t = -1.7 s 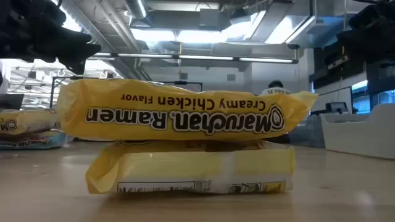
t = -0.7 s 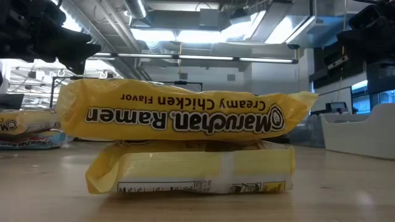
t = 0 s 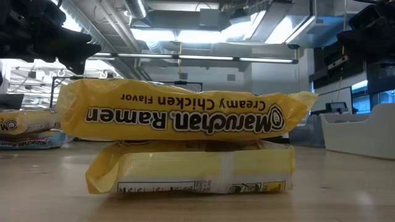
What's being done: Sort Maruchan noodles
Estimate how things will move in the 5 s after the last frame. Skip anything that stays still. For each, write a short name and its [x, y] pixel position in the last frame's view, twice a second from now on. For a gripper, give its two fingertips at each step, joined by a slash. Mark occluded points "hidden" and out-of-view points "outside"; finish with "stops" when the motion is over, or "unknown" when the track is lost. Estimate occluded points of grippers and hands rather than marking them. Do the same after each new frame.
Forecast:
robot's left gripper: [99, 47]/[91, 39] [100, 22]/[92, 12] [104, 19]/[101, 9] [127, 28]/[126, 20] [179, 43]/[180, 36] [212, 73]/[214, 67] [208, 85]/[211, 81] [197, 101]/[200, 98] [190, 109]/[191, 107] [192, 107]/[194, 106] [193, 111]/[191, 115]
robot's right gripper: [342, 37]/[342, 37] [340, 36]/[340, 36] [321, 43]/[321, 43] [307, 51]/[307, 51] [303, 58]/[303, 58] [302, 58]/[300, 61] [292, 50]/[285, 66] [270, 57]/[263, 70] [251, 99]/[246, 102] [247, 110]/[245, 114] [248, 115]/[249, 122]

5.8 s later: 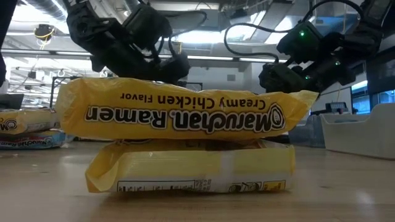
beef flavor Maruchan ramen packet: hidden hidden hidden hidden hidden hidden [235, 82] [234, 78] [233, 76] [235, 76] [235, 73]
robot's left gripper: [200, 114]/[197, 125] [208, 99]/[205, 112] [210, 95]/[205, 111] [216, 96]/[209, 112] [215, 106]/[210, 118] [221, 89]/[220, 97] [228, 73]/[231, 74] [224, 69]/[228, 67] [225, 68]/[229, 66] [218, 58]/[222, 54] [195, 41]/[196, 38]
robot's right gripper: [247, 123]/[251, 132] [246, 124]/[250, 132] [246, 124]/[250, 132] [247, 124]/[249, 131] [245, 119]/[246, 126] [249, 74]/[246, 84] [272, 24]/[265, 37] [262, 63]/[256, 71] [248, 77]/[244, 81] [248, 78]/[246, 80] [253, 79]/[250, 81]

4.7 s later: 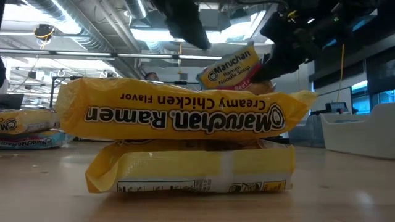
beef flavor Maruchan ramen packet: [236, 76] [234, 71] [233, 67] [235, 69] [237, 67] [233, 58] [225, 46] [217, 35] [215, 35] [214, 48] [214, 51]
robot's left gripper: [206, 47]/[208, 43] [186, 49]/[187, 45] [186, 57]/[190, 53] [189, 52]/[194, 46] [189, 54]/[194, 45] [195, 66]/[202, 60] [193, 64]/[202, 53] [214, 61]/[223, 51] [218, 58]/[221, 54] [212, 73]/[215, 70] [212, 74]/[215, 71]
robot's right gripper: [251, 81]/[249, 82] [250, 75]/[247, 77] [247, 70]/[244, 72] [248, 72]/[245, 75] [253, 67]/[250, 71] [250, 62]/[248, 66] [242, 44]/[239, 48] [229, 37]/[225, 42] [229, 36]/[224, 45] [248, 20]/[241, 31] [215, 38]/[210, 48]

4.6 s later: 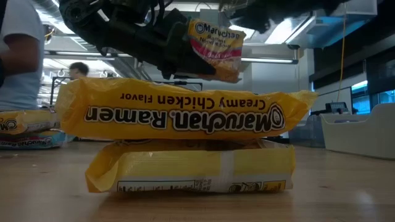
beef flavor Maruchan ramen packet: [214, 51] [214, 51] [214, 54] [231, 51] [270, 56] [294, 82] [304, 105] [303, 118] [298, 123] hidden hidden
translucent grey plastic bin: [294, 129] [294, 129] [294, 129] [294, 129] [294, 129] [294, 129] [294, 129] [294, 129] [294, 129] [288, 129] [282, 129]
robot's left gripper: [211, 74]/[215, 71] [211, 74]/[215, 71] [210, 77]/[213, 74] [207, 66]/[213, 60] [203, 72]/[209, 67] stops
robot's right gripper: [242, 10]/[234, 22] [216, 49]/[211, 58] [214, 60]/[212, 63] [230, 50]/[228, 52] [278, 59]/[277, 60] [301, 85]/[300, 85] [313, 107]/[311, 106] [302, 114]/[301, 114] [298, 115]/[297, 115] [304, 114]/[302, 115] [277, 110]/[276, 110]

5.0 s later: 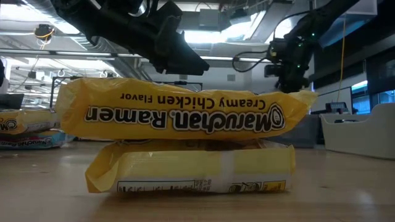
robot's left gripper: [203, 72]/[208, 68] [203, 72]/[209, 68] [203, 72]/[209, 67] [203, 72]/[209, 67] [201, 71]/[208, 67] [181, 81]/[191, 81] [128, 100]/[139, 103] [116, 114]/[125, 121] [112, 120]/[117, 125] [115, 122]/[116, 123] [119, 122]/[119, 122]
robot's right gripper: [277, 110]/[276, 110] [278, 118]/[277, 118] [281, 124]/[281, 122] [283, 121]/[284, 119] [271, 95]/[274, 99] [231, 72]/[227, 77] [233, 84]/[227, 87] [230, 82]/[226, 87] [228, 82]/[226, 87] [230, 85]/[228, 90] [231, 86]/[228, 91]

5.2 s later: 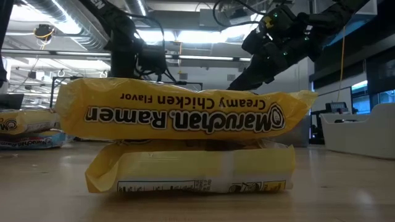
light blue Maruchan ramen packet: hidden hidden hidden hidden [188, 106] [192, 103] [192, 103] [194, 99] [199, 75] [215, 56] [212, 41]
robot's left gripper: [121, 122]/[121, 122] [142, 107]/[142, 107] [162, 103]/[162, 103] [185, 92]/[185, 92] [189, 90]/[189, 90] [192, 88]/[192, 88] [192, 88]/[193, 87] [179, 72]/[183, 69] [174, 58]/[179, 53] [182, 66]/[188, 54] [203, 58]/[203, 35]
robot's right gripper: [230, 86]/[228, 91] [230, 86]/[228, 91] [227, 81]/[226, 87] [227, 85]/[225, 92] [211, 96]/[208, 98] [200, 99]/[195, 101] [198, 102]/[197, 102] [201, 95]/[200, 95] [209, 70]/[208, 70] [229, 44]/[226, 45] [229, 31]/[226, 29]

